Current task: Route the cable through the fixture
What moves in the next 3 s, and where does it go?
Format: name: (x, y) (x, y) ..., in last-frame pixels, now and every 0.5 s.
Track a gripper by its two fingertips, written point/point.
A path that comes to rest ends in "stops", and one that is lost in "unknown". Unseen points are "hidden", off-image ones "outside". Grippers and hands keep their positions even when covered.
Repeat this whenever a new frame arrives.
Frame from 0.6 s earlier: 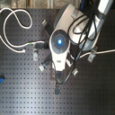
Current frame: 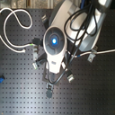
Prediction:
white cable: (37, 44) (37, 44) (37, 44) (37, 45) (38, 46) (35, 46) (36, 46)
robot's right gripper: (58, 51)/(58, 50) (62, 52)/(62, 51) (60, 50)/(60, 49) (59, 52)/(59, 51) (60, 53)/(61, 52) (56, 52)/(57, 51) (58, 53)/(58, 52)

